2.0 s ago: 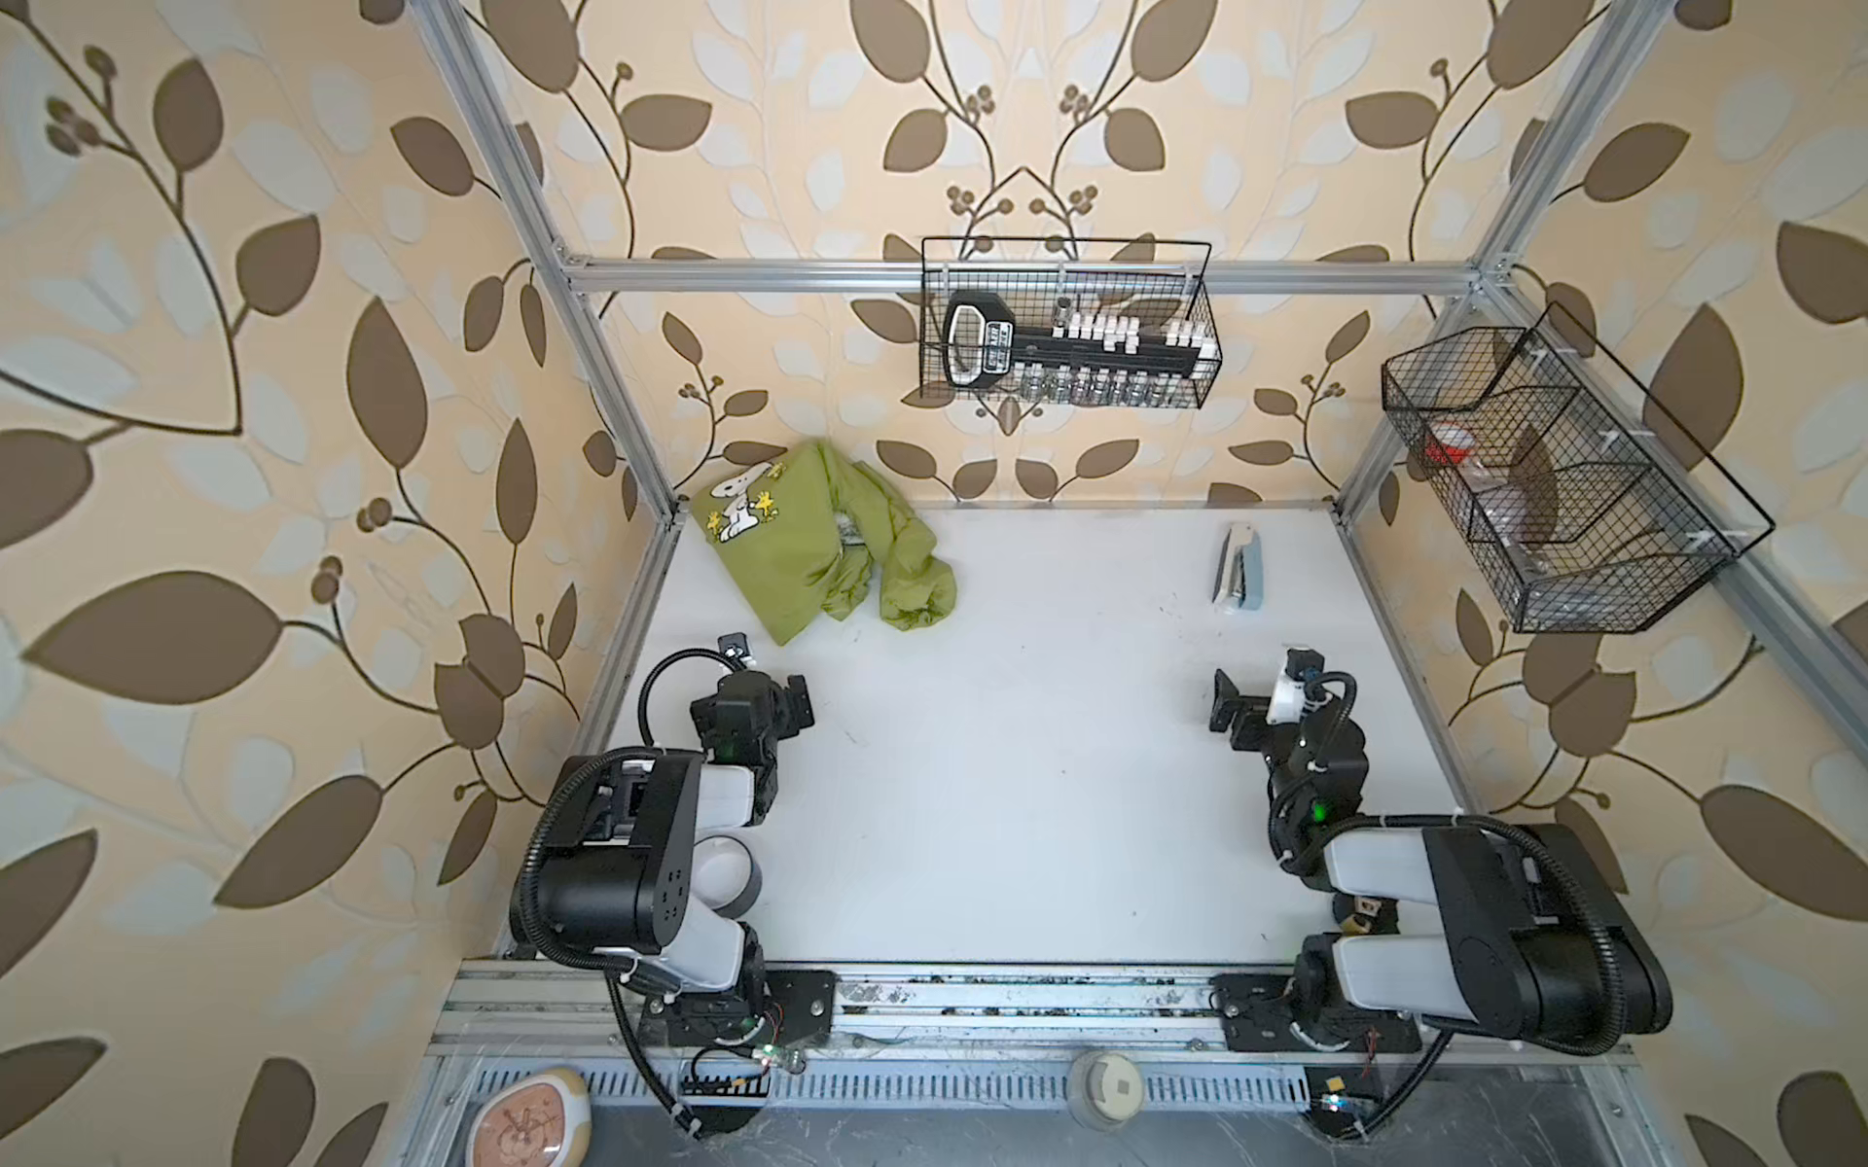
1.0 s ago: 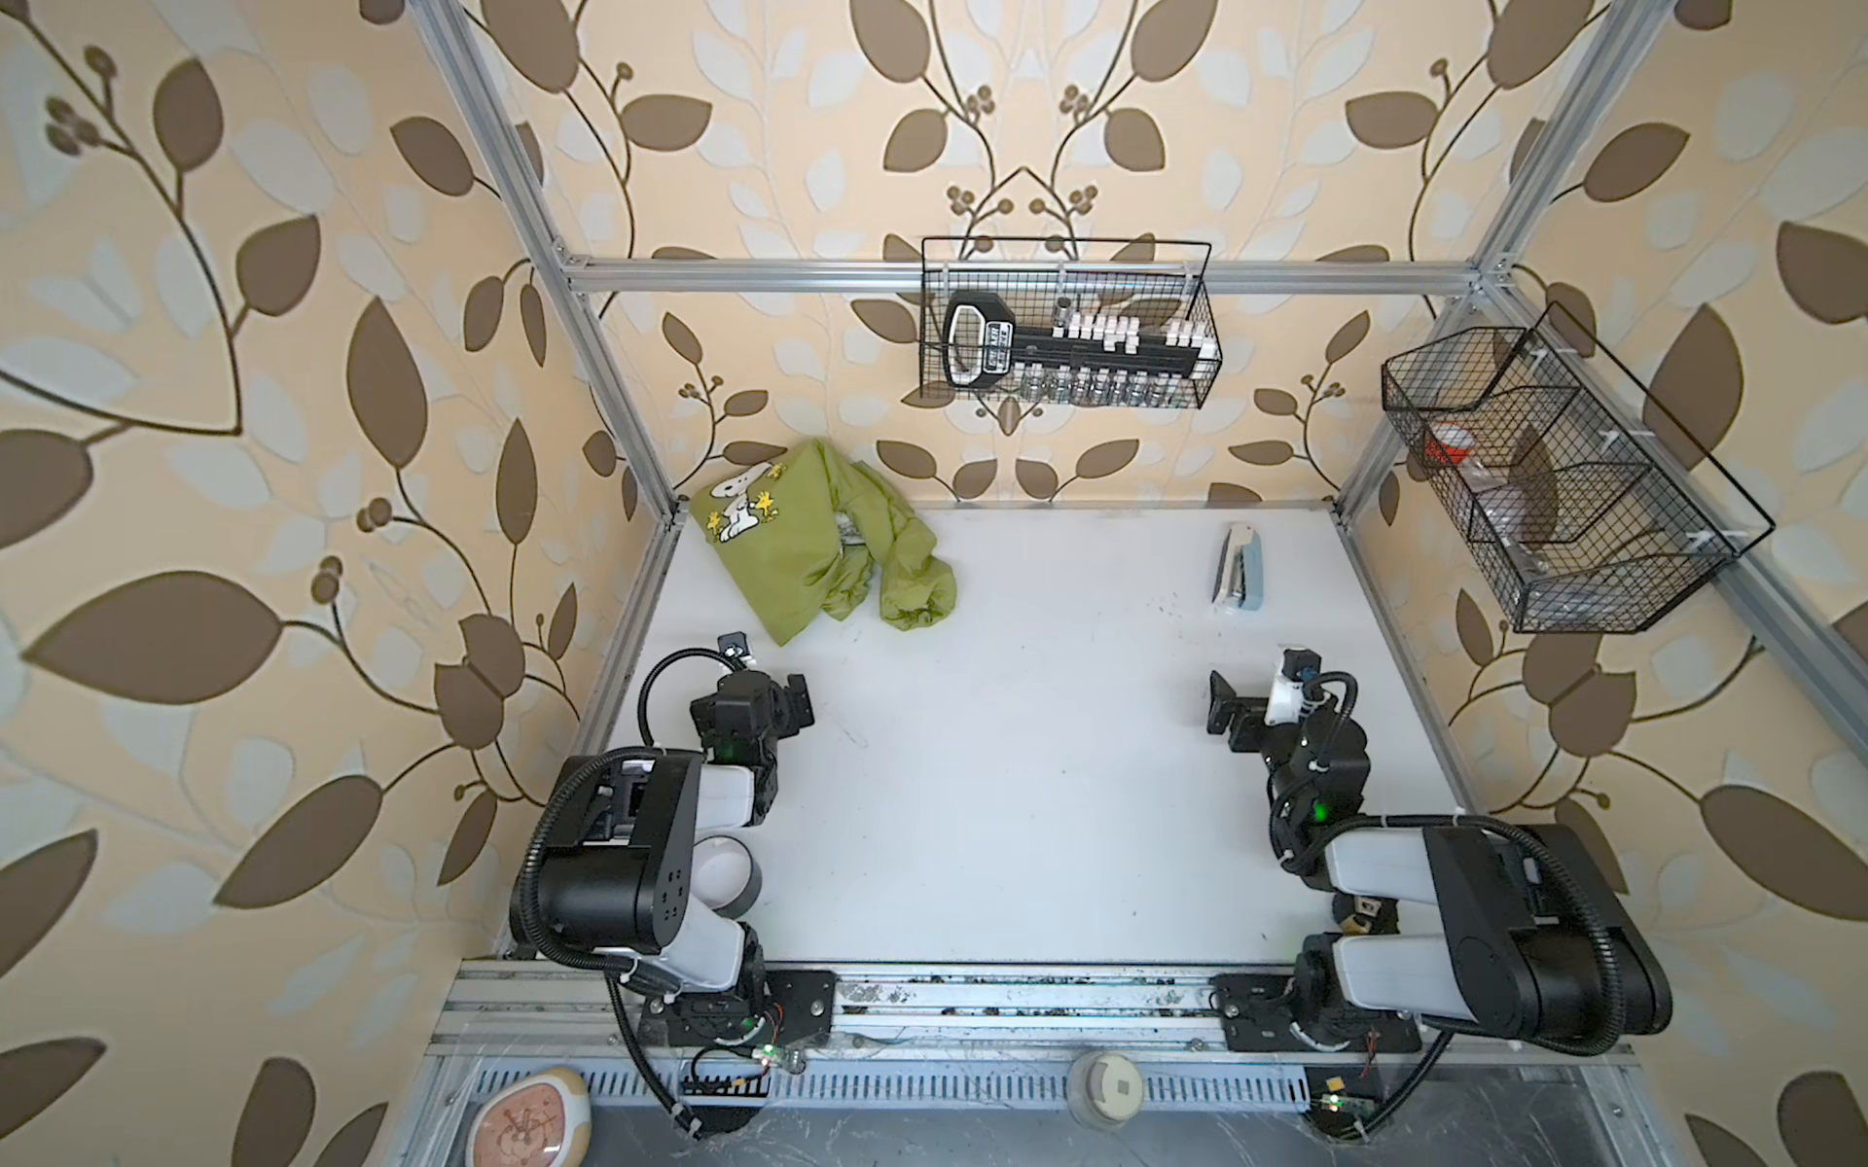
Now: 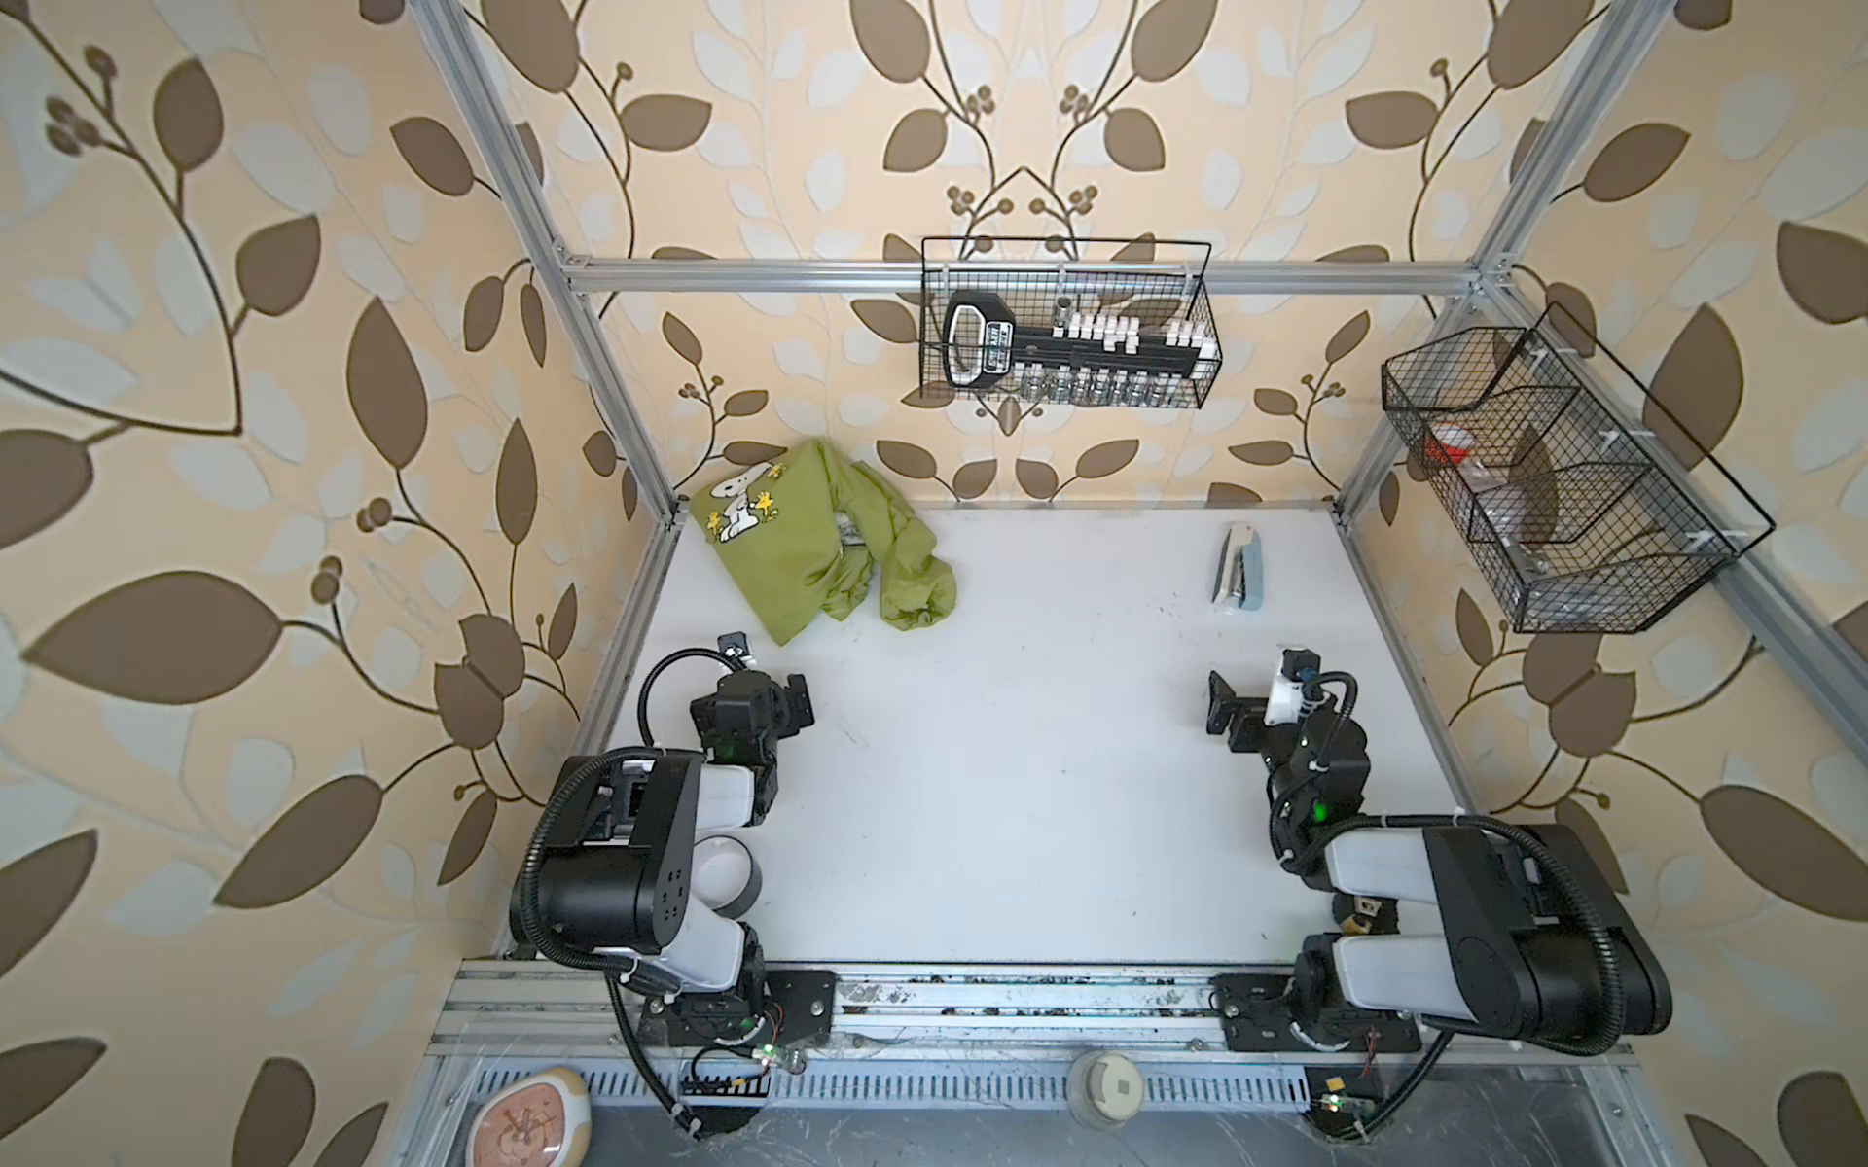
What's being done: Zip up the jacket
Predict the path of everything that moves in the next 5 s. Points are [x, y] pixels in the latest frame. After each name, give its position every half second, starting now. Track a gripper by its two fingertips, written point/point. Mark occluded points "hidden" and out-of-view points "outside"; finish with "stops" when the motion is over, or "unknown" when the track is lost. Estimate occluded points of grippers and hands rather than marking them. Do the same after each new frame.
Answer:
green jacket with patterned lining: [823, 540] [823, 540] [823, 540] [823, 540] [836, 545] [860, 554] [877, 572] [889, 595] [904, 605] [971, 592] [1062, 597]
robot's left gripper: [722, 697]/[791, 681] [710, 664]/[781, 646] [680, 561]/[749, 526] [762, 628]/[823, 600] [807, 605]/[819, 600] [892, 589]/[894, 589] [899, 670]/[901, 670] [852, 727]/[854, 726] [832, 711]/[835, 710] [833, 646]/[835, 645] [885, 588]/[887, 588]
robot's right gripper: [1213, 675]/[1286, 675] [1246, 653]/[1324, 663] [1326, 645]/[1371, 678] [1191, 675]/[1232, 691] [1130, 700]/[1172, 705] [1124, 664]/[1161, 673] [1074, 643]/[1119, 653] [1015, 617]/[1061, 628] [1047, 623]/[1049, 624] [1163, 454]/[1165, 455] [1382, 320]/[1383, 321]

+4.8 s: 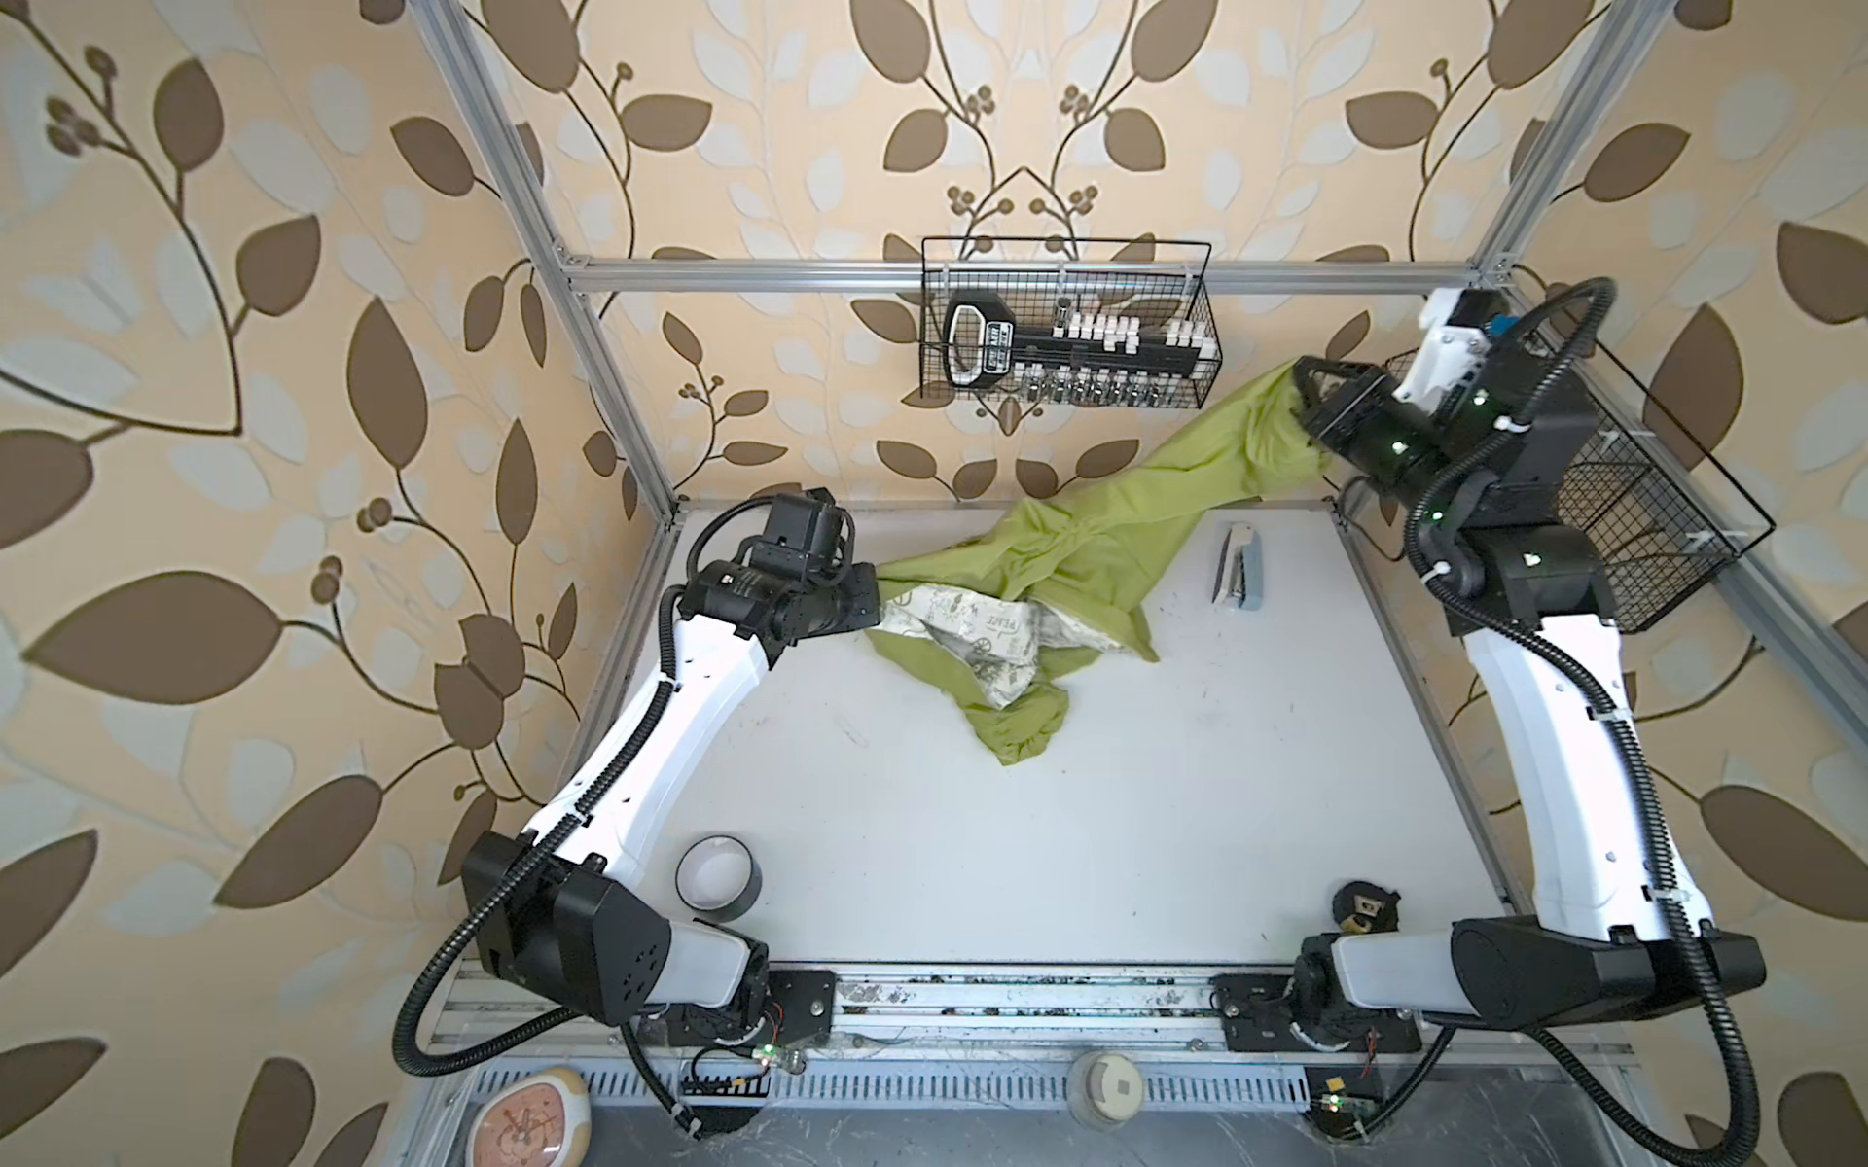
green jacket with patterned lining: [1062, 581] [1062, 631] [1027, 688] [997, 707] [995, 709] [995, 709] [995, 709] [995, 709] [1023, 687] [1077, 670] [1055, 690]
robot's left gripper: [860, 601]/[863, 601] [890, 632]/[893, 632] [772, 681]/[774, 680] [750, 763]/[774, 726] [842, 679]/[877, 657] [976, 716]/[1023, 729] [1011, 727]/[1049, 753] [1023, 763]/[1035, 771] [997, 695]/[999, 696] [891, 613]/[894, 614] [727, 648]/[729, 647]
robot's right gripper: [1305, 360]/[1307, 361] [1437, 267]/[1438, 268] [1089, 404]/[1091, 405] [887, 507]/[905, 508] [981, 526]/[1040, 523] [1176, 613]/[1212, 641] [1174, 667]/[1214, 700] [1167, 684]/[1179, 695] [1181, 591]/[1182, 593] [1254, 448]/[1255, 449] [1075, 495]/[1076, 496]

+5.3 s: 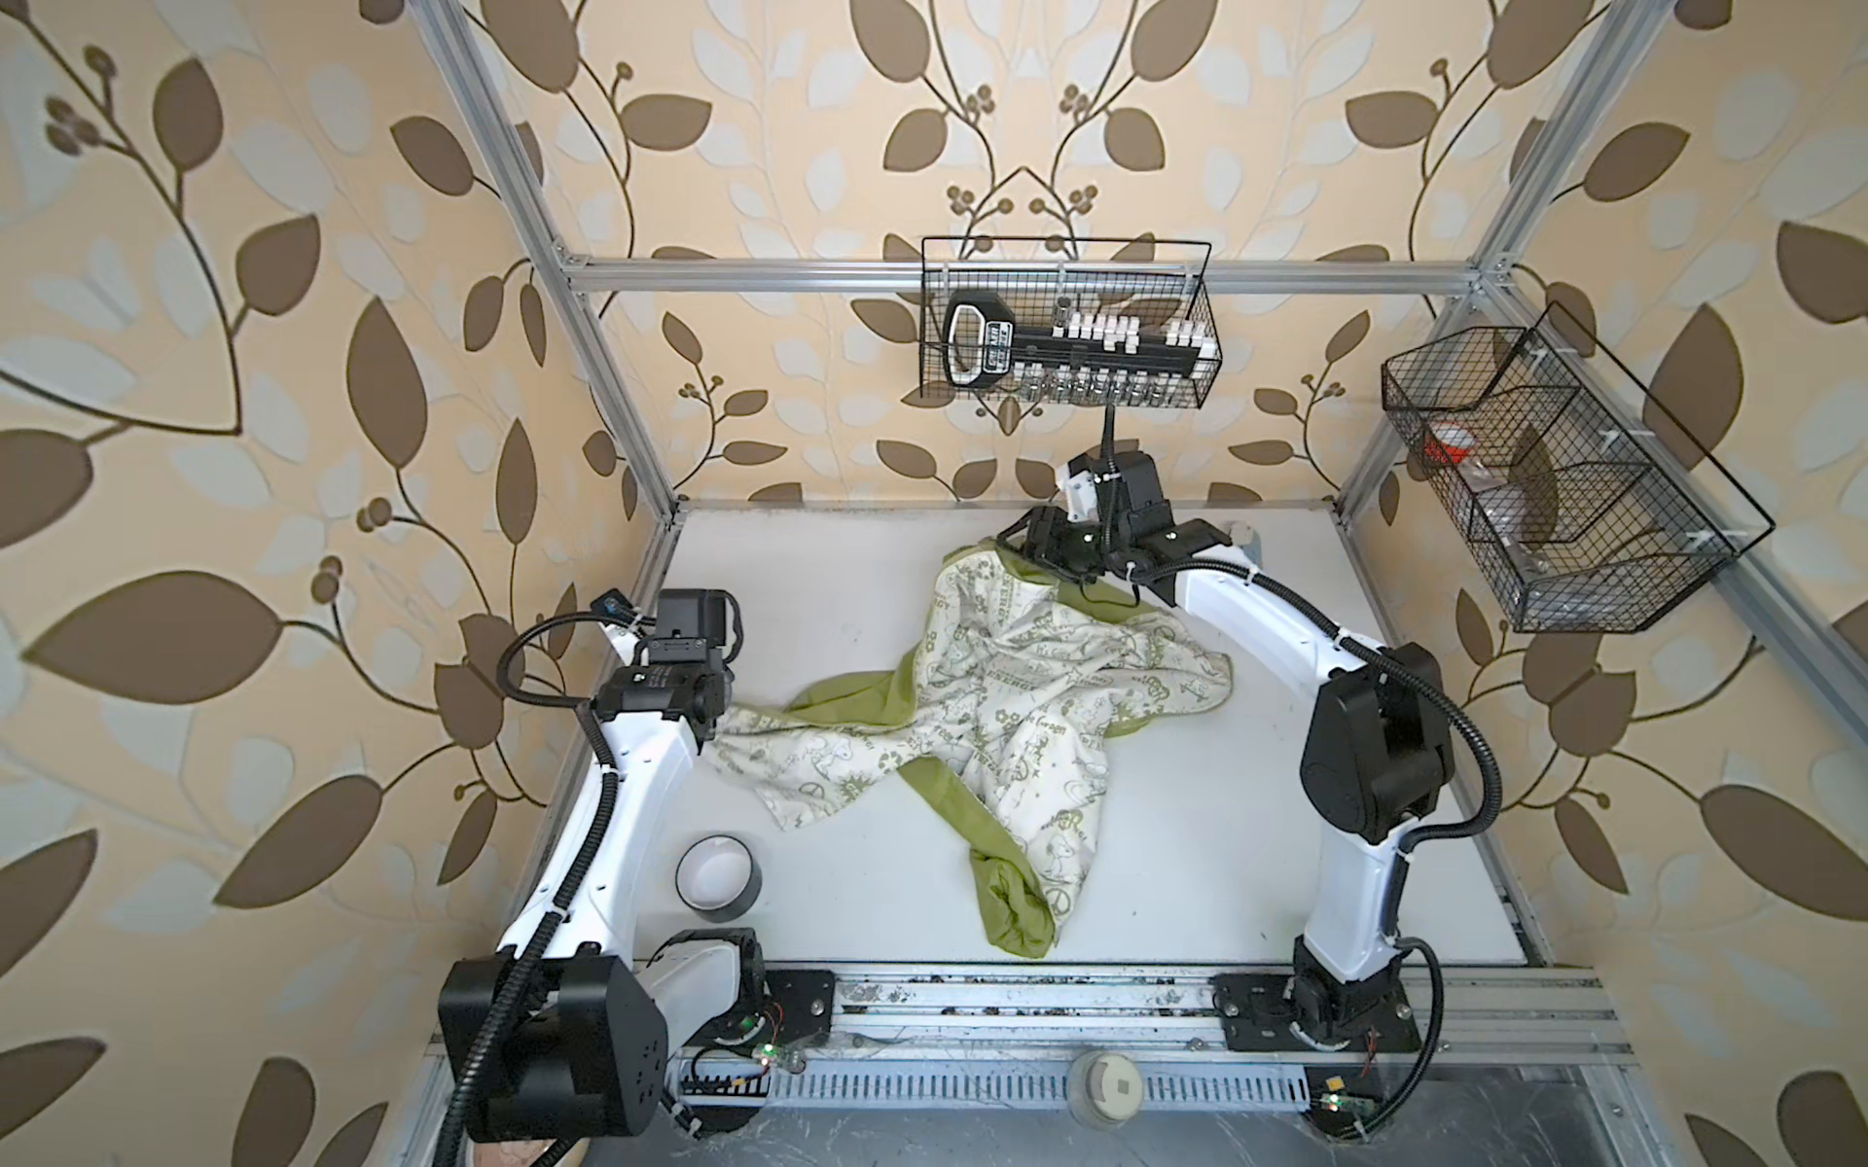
green jacket with patterned lining: [1007, 709] [1007, 709] [1007, 709] [1001, 706] [1004, 700] [1086, 674] [1105, 693] [1102, 701] stops
robot's left gripper: [644, 697]/[682, 668] [781, 641]/[835, 625] [1036, 782]/[1081, 827] [1047, 864]/[1084, 918] [1038, 890]/[1040, 892] [1069, 809]/[1071, 811] [1095, 828]/[1103, 833] [996, 769]/[1036, 775] [1078, 779]/[1125, 815] [1080, 771]/[1121, 811] [1090, 772]/[1102, 782]
robot's right gripper: [1002, 536]/[1031, 552] [1155, 545]/[1190, 570] [1199, 660]/[1229, 699] [1195, 667]/[1208, 687] [1204, 632]/[1205, 634] [1276, 527]/[1277, 528] [1221, 494]/[1222, 495] [1076, 513]/[1116, 530] [1183, 554]/[1215, 571] [1213, 644]/[1256, 674] [1207, 657]/[1242, 685]

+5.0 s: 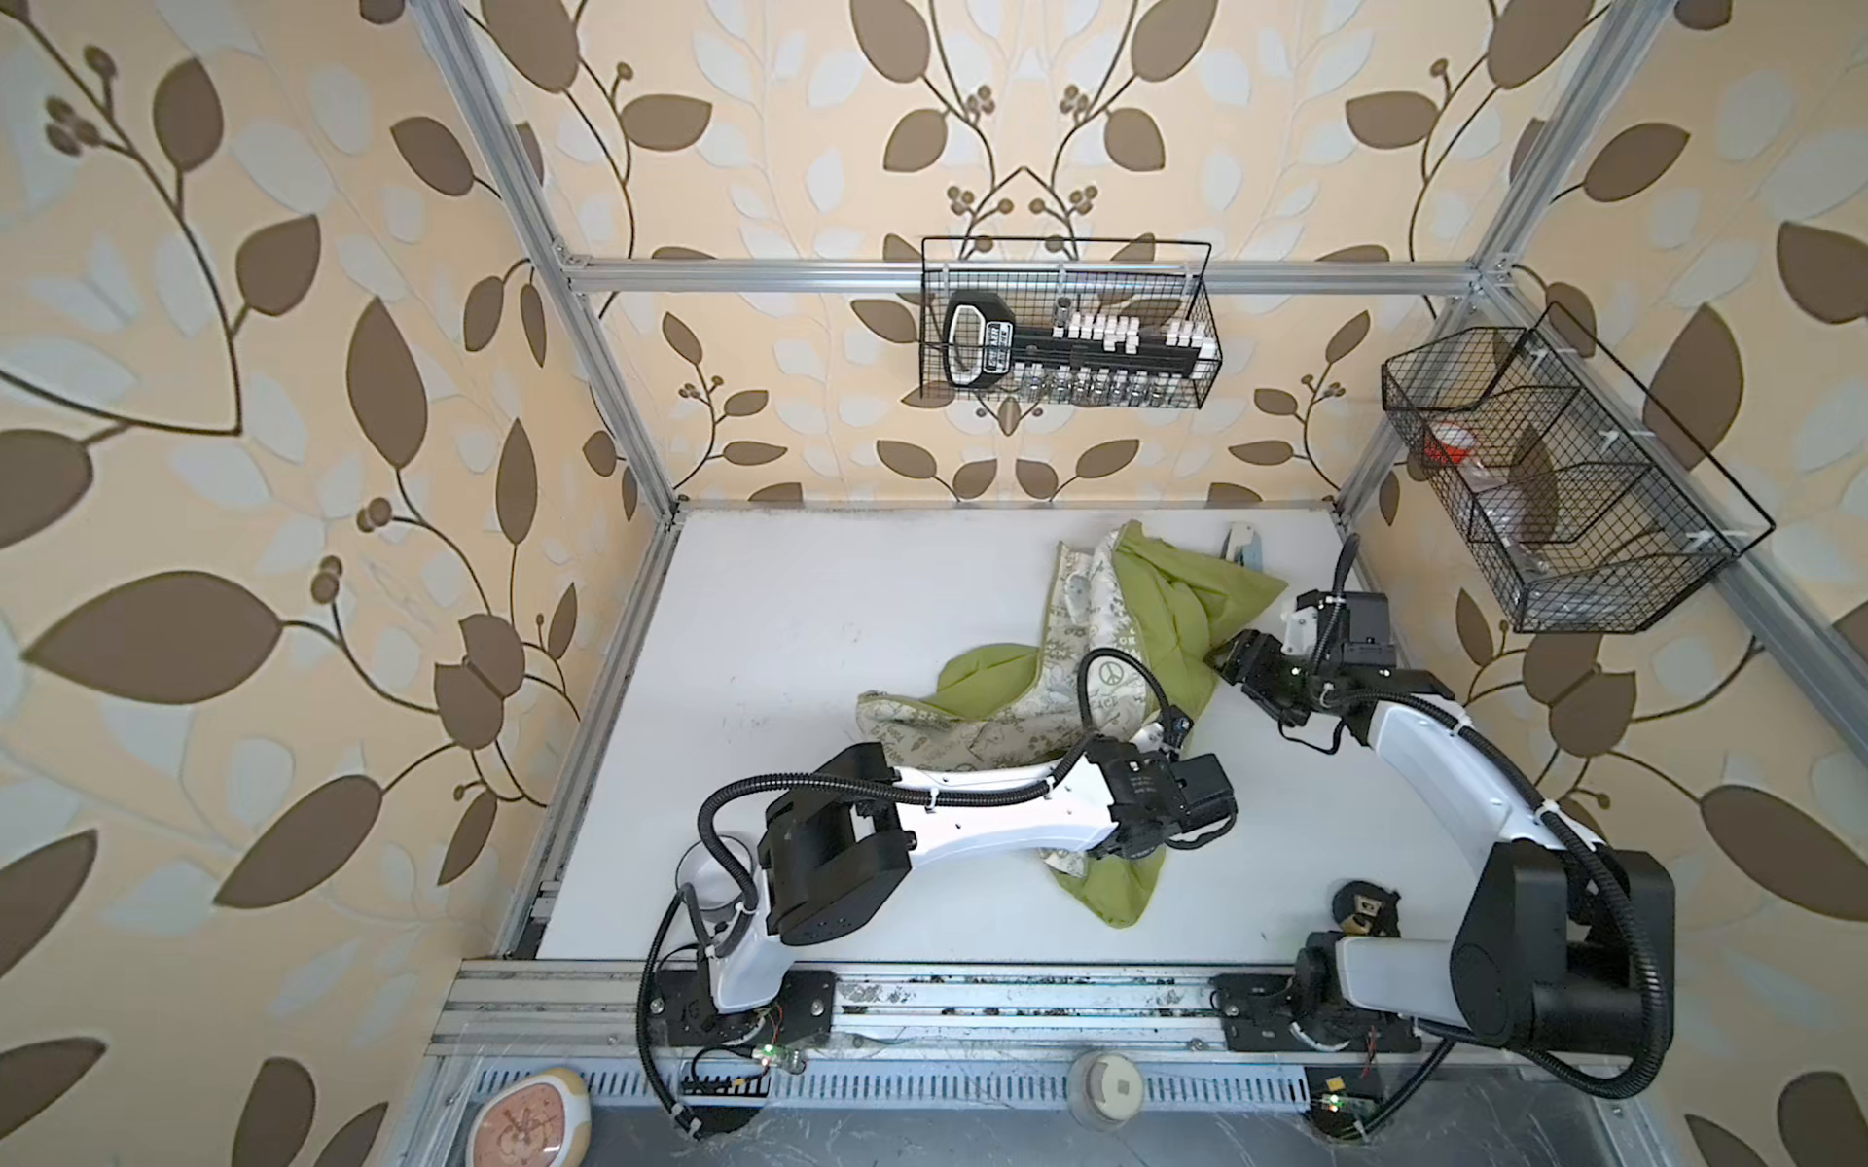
green jacket with patterned lining: [1092, 706] [1092, 700] [1060, 683] [1075, 676] stops
robot's left gripper: [1090, 772]/[1102, 782] [1012, 748]/[1014, 749] [992, 777]/[994, 777] [1003, 783]/[1019, 775] [987, 777]/[1031, 786] [999, 807]/[1038, 839] [993, 823]/[999, 828] [964, 806]/[967, 806] [959, 820]/[1004, 840] [953, 819]/[997, 845] [950, 827]/[996, 855]
robot's right gripper: [1207, 657]/[1242, 685] [1162, 648]/[1202, 681] [1134, 593]/[1136, 594] [1166, 576]/[1187, 583] [1147, 556]/[1195, 570] [1175, 644]/[1230, 665] [1162, 641]/[1208, 659] [1106, 635]/[1152, 649] [1093, 596]/[1130, 608] [1086, 540]/[1113, 555] [1083, 535]/[1104, 547]

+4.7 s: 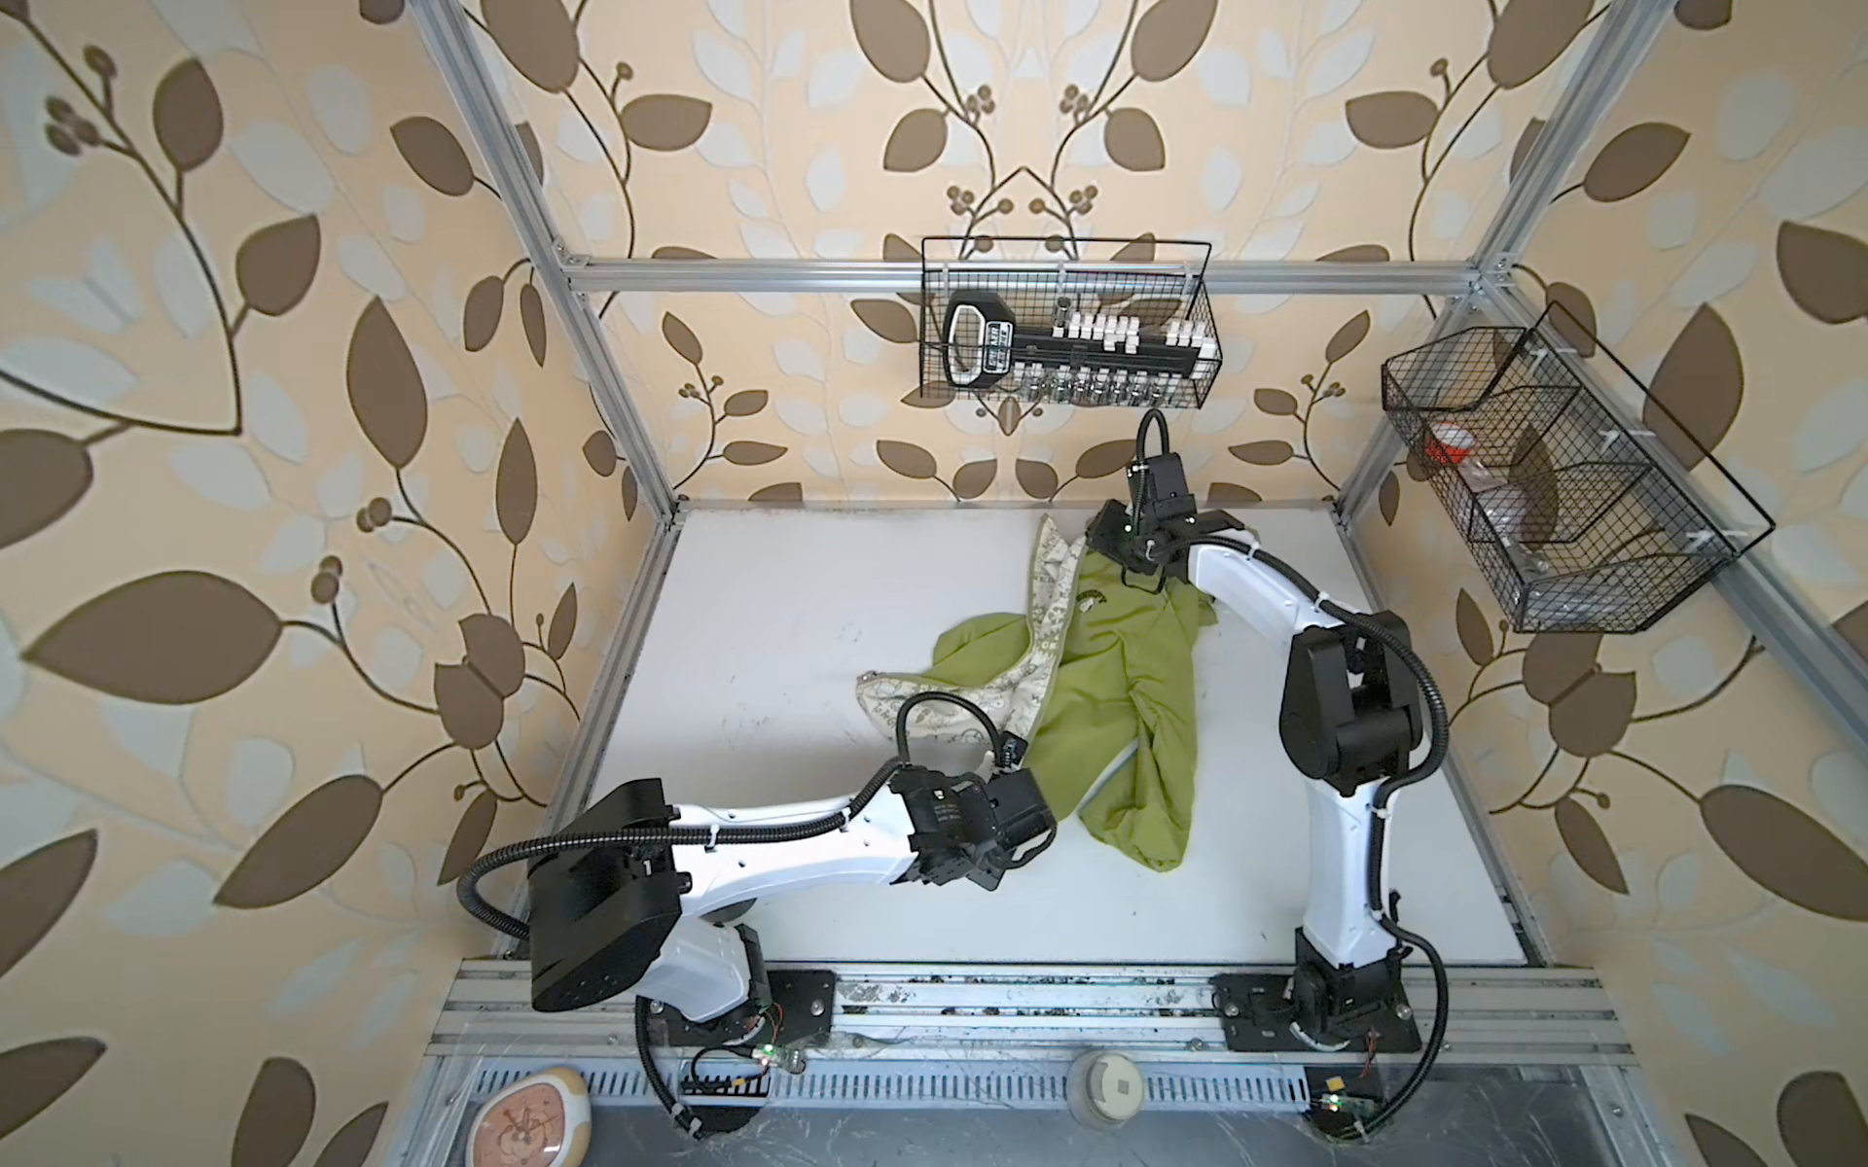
robot's left gripper: [953, 820]/[997, 846] [954, 831]/[1000, 859] [965, 847]/[982, 858] [973, 854]/[975, 855] [1027, 889]/[1029, 891] [1051, 911]/[1053, 913] [965, 872]/[978, 875] [946, 862]/[981, 868] [1004, 812]/[1023, 818] [1022, 755]/[1034, 757] [984, 730]/[998, 727]
robot's right gripper: [1090, 529]/[1112, 542] [1080, 534]/[1100, 546] [1079, 526]/[1087, 531] [1100, 531]/[1101, 533] [1191, 509]/[1193, 511] [1166, 502]/[1168, 503] [1028, 540]/[1062, 553] [1010, 525]/[1048, 540] [1076, 546]/[1104, 553] [1101, 701]/[1107, 702] [1107, 721]/[1110, 721]

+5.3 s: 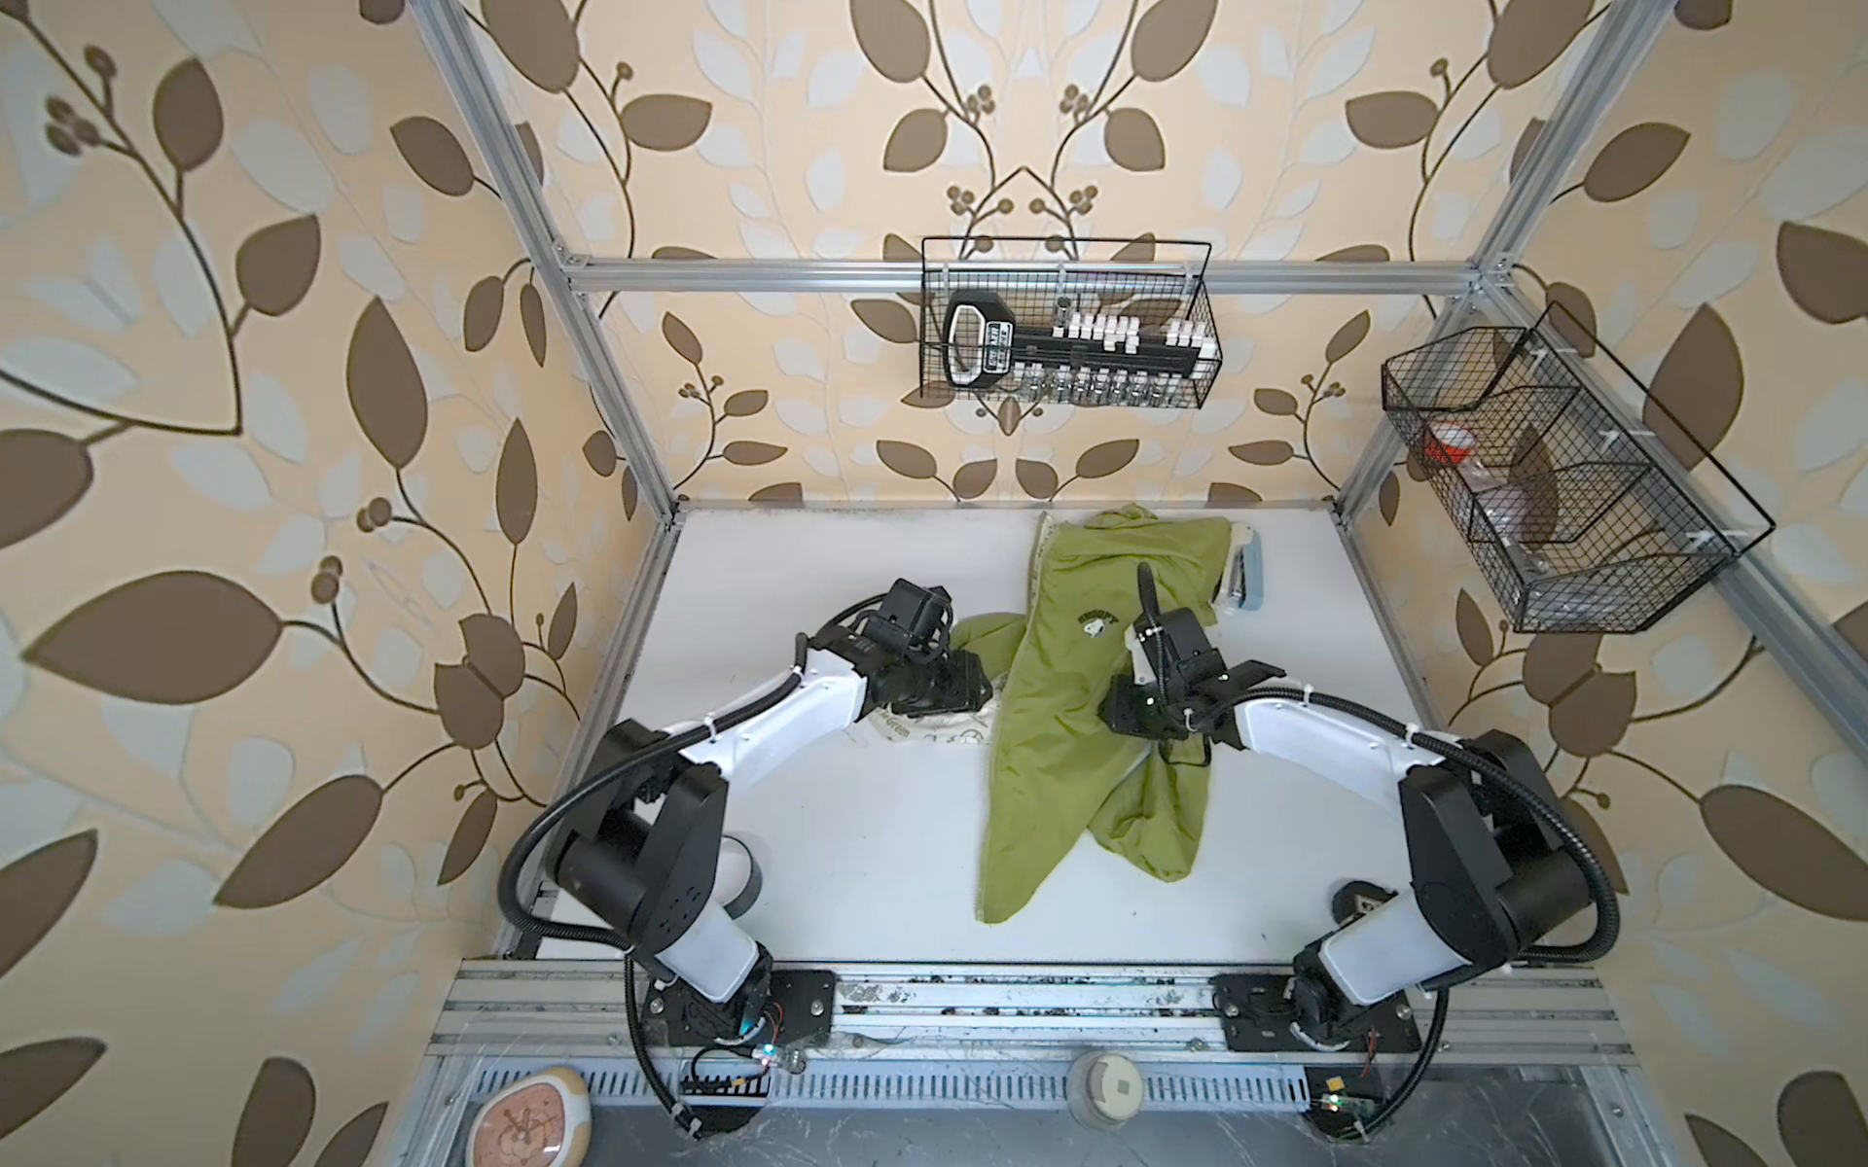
green jacket with patterned lining: [1086, 694] [1086, 694] [1086, 694] [1086, 694] [1086, 694] [1085, 694] [1081, 694] [1052, 698] stops
robot's left gripper: [953, 696]/[989, 691] [913, 649]/[946, 646] [968, 679]/[995, 695] [976, 670]/[998, 686] [986, 669]/[1012, 687] [981, 678]/[1007, 695] [983, 658]/[985, 659] [910, 593]/[912, 593] [996, 643]/[998, 644] [1019, 721]/[1072, 729] [868, 712]/[916, 694]
robot's right gripper: [1099, 711]/[1119, 714] [1079, 699]/[1115, 702] [1077, 701]/[1113, 704] [1078, 703]/[1113, 706] [1076, 711]/[1112, 714] [1076, 715]/[1113, 718] [1082, 726]/[1117, 730] [1076, 714]/[1109, 717] [1054, 692]/[1086, 696] [1082, 686]/[1118, 694] [1024, 687]/[1062, 690]

